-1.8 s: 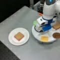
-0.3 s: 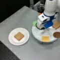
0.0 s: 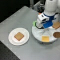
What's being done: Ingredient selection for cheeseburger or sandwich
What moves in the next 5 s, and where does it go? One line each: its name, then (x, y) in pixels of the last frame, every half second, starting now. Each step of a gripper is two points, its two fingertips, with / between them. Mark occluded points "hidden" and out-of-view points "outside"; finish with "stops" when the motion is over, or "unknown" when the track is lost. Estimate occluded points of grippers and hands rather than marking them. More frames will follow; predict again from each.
gripper: (43, 28)/(50, 26) (42, 25)/(51, 25) (40, 22)/(49, 24) (39, 20)/(48, 23) (39, 18)/(46, 20) (37, 15)/(44, 16) (37, 15)/(42, 15) (36, 16)/(40, 15) (35, 16)/(38, 13) (34, 16)/(36, 13) (34, 18)/(36, 15)

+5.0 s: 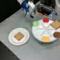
gripper: (34, 18)/(36, 15) (33, 19)/(36, 16) (33, 20)/(35, 17) (33, 21)/(36, 18) (34, 22)/(36, 18) (34, 23)/(36, 19) (34, 22)/(36, 19) (35, 21)/(35, 20) (35, 21)/(35, 21) (35, 21)/(35, 20) (34, 22)/(36, 19)

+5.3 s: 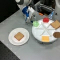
gripper: (34, 23)/(35, 19) (33, 24)/(35, 20) (33, 24)/(35, 20) (33, 25)/(35, 21) (32, 25)/(35, 22) (34, 25)/(36, 22) (34, 25)/(37, 21) (34, 24)/(37, 21) (34, 24)/(37, 21) (35, 23)/(36, 22) (35, 22)/(35, 22)

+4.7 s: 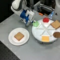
green lettuce leaf: (36, 24) (35, 24) (33, 22) (31, 20) (29, 20) (26, 23) (23, 26) (20, 28) (20, 30) (19, 31) (19, 32)
gripper: (35, 23)/(35, 22) (35, 22)/(35, 22) (33, 20)/(33, 20) (31, 19)/(31, 19) (29, 19)/(29, 19) (25, 20)/(25, 20) (23, 24)/(23, 24) (20, 25)/(20, 25) (20, 27)/(20, 27) (20, 29)/(20, 29) (19, 30)/(19, 30)

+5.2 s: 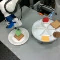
green lettuce leaf: (18, 33) (19, 33) (19, 33) (19, 34) (19, 34) (19, 34) (19, 34) (19, 34) (19, 35) (19, 35) (19, 35)
gripper: (18, 30)/(19, 30) (19, 31)/(19, 31) (19, 31)/(19, 31) (19, 31)/(19, 31) (19, 32)/(19, 32) (19, 32)/(19, 32) (19, 32)/(19, 32) (19, 32)/(19, 32) (19, 33)/(19, 33) (18, 33)/(19, 33) (17, 33)/(20, 32)

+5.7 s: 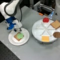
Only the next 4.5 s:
gripper: (17, 32)/(21, 31) (16, 31)/(21, 31) (19, 28)/(24, 29) (25, 25)/(31, 28) (33, 20)/(39, 23) (36, 19)/(43, 23) (40, 20)/(47, 24) (41, 21)/(49, 25) (42, 22)/(49, 26) (42, 23)/(49, 27)

